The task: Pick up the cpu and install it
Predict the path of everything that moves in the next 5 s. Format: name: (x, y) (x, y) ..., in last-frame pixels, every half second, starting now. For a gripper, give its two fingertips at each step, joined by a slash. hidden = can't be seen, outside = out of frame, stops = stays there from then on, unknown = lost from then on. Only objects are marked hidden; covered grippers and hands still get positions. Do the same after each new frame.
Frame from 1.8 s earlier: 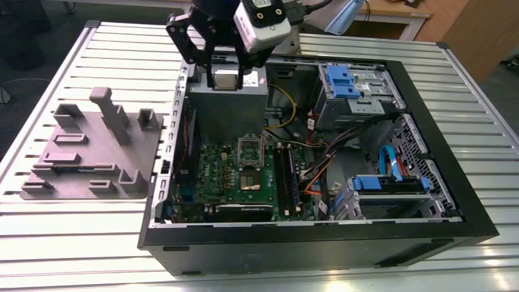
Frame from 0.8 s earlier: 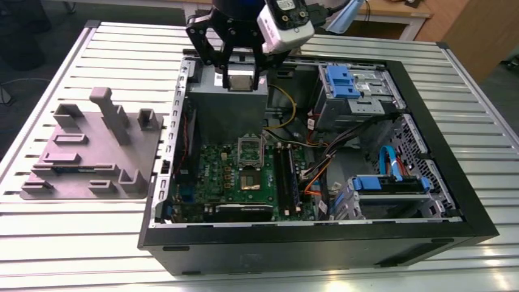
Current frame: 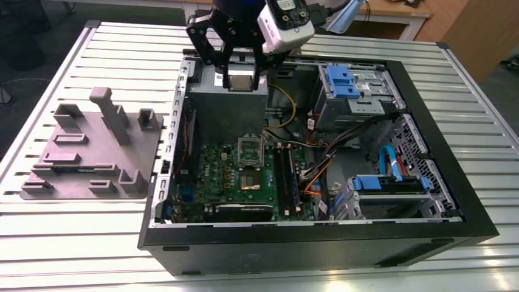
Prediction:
silver CPU chip: (240, 83) (245, 85) (250, 86) (253, 88) (254, 88) (254, 90) (254, 92) (254, 94) stops
gripper: (254, 88)/(229, 88) (258, 91)/(232, 90) (267, 93)/(241, 92) (268, 93)/(243, 92) (268, 94)/(243, 93) (268, 94)/(243, 94) (268, 97)/(243, 96) (268, 99)/(243, 99) stops

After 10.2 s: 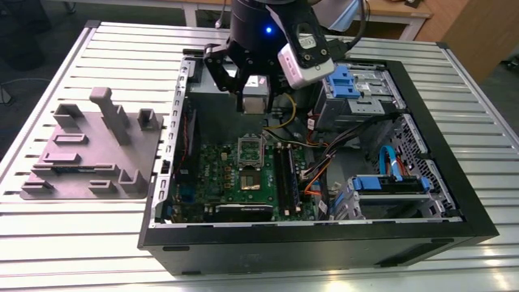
silver CPU chip: (254, 105) (254, 107) (255, 108) (255, 108) (254, 111) (254, 114) (254, 117) (254, 120) stops
gripper: (268, 110)/(243, 110) (269, 113)/(244, 112) (269, 113)/(245, 113) (269, 113)/(245, 113) (269, 114)/(245, 113) (269, 117)/(244, 117) (269, 121)/(244, 121) (269, 125)/(244, 124) stops

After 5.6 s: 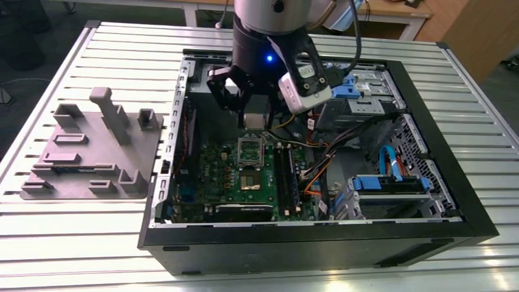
silver CPU chip: (254, 122) (254, 125) (254, 129) (254, 134) (254, 139) (254, 142) (254, 145) (253, 149) (253, 152) (253, 156) (253, 157)
gripper: (269, 127)/(245, 127) (269, 130)/(245, 129) (268, 133)/(244, 133) (268, 140)/(244, 140) (268, 144)/(245, 144) (268, 147)/(245, 147) (268, 151)/(246, 150) (268, 155)/(246, 154) (268, 158)/(246, 157) stops

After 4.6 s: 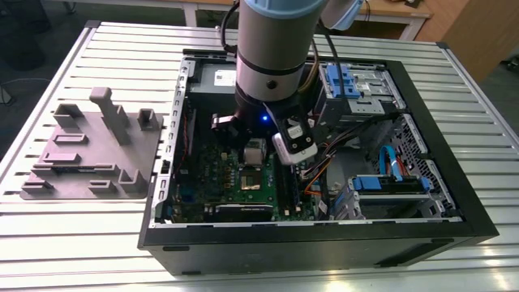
silver CPU chip: (253, 157) (253, 157) (253, 158) (252, 161) (252, 164) (252, 166) (252, 169) (252, 171) (252, 174) stops
gripper: (267, 161)/(246, 161) (267, 162)/(246, 161) (267, 163)/(246, 162) (267, 166)/(246, 165) (267, 168)/(246, 168) (266, 171)/(246, 171) (266, 173)/(246, 173) (266, 177)/(246, 176) (266, 179)/(246, 179) stops

